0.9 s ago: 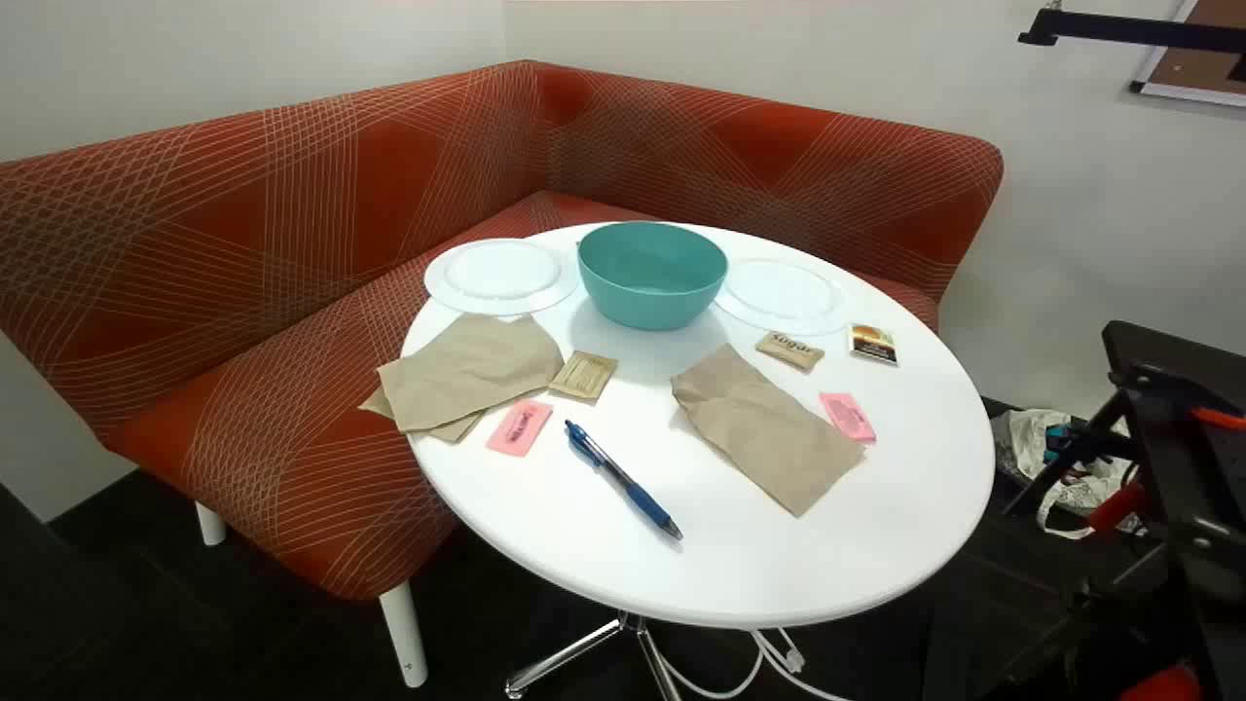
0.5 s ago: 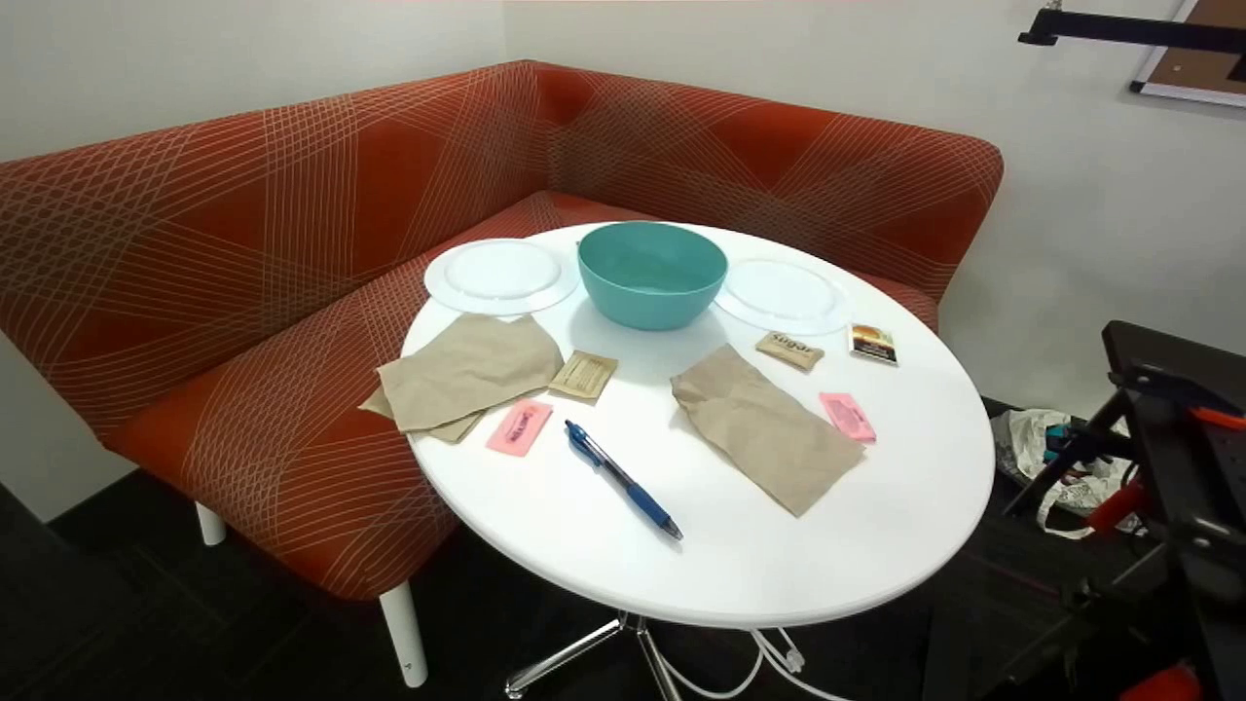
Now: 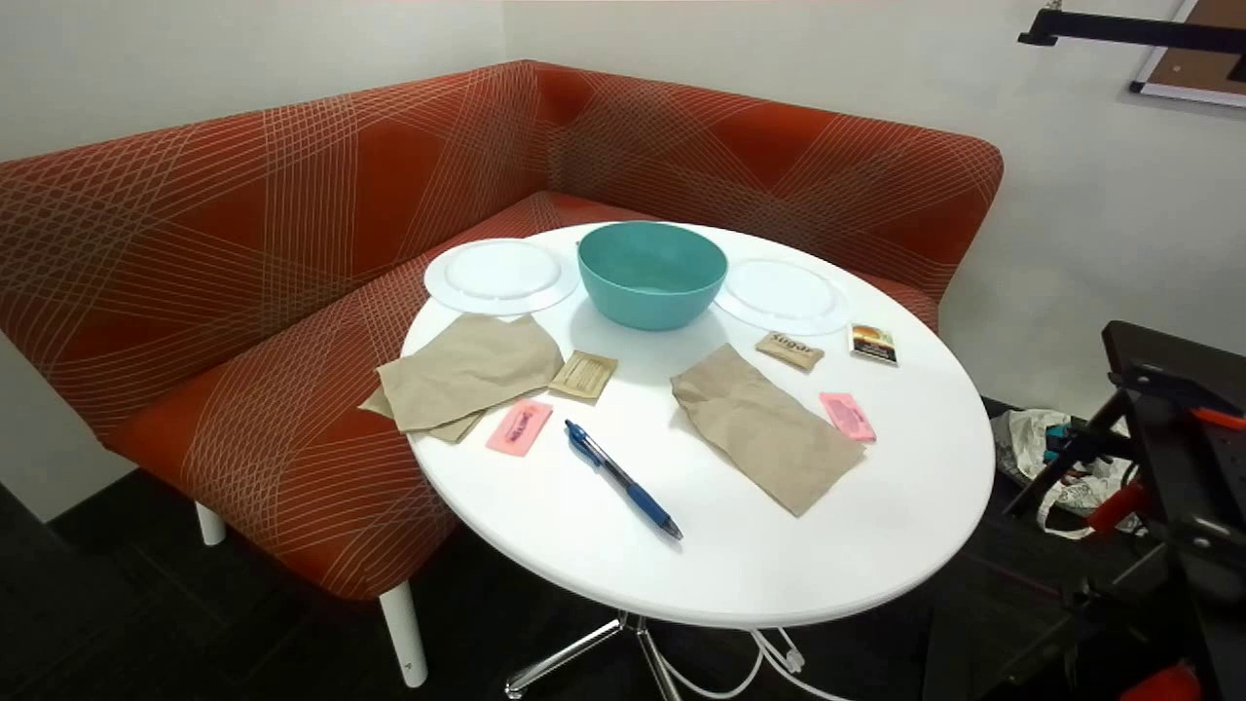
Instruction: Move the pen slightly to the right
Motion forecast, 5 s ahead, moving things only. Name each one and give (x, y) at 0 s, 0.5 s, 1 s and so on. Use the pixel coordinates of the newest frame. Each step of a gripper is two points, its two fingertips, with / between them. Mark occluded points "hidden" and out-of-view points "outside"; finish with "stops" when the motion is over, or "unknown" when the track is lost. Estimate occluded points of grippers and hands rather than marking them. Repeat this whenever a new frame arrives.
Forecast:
gripper: outside outside (865, 87)/(823, 100) (810, 266)/(747, 320) (744, 360)/(661, 432) (679, 381)/(592, 439) (642, 393)/(556, 445) (623, 403)/(540, 453) (625, 418)/(545, 470) (611, 443)/(569, 473) (598, 450)/(585, 459)

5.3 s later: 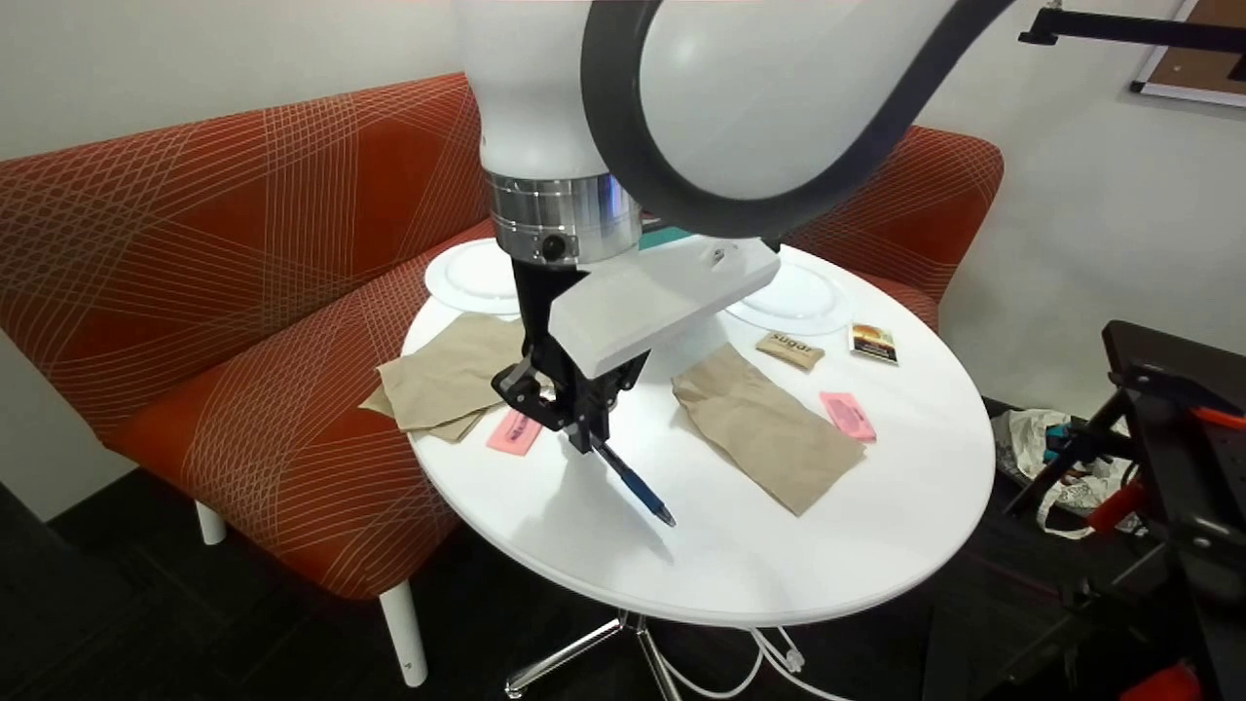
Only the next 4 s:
blue pen: (621, 467) (652, 415) (656, 393) (629, 397) (620, 416) (664, 459) (694, 471) (705, 470) (705, 477)
gripper: (597, 433)/(583, 442) (625, 366)/(608, 372) (642, 357)/(625, 363) (622, 357)/(603, 359) (636, 374)/(616, 370) (692, 427)/(674, 420) (729, 447)/(712, 439) (751, 424)/(711, 402) (778, 414)/(688, 361)

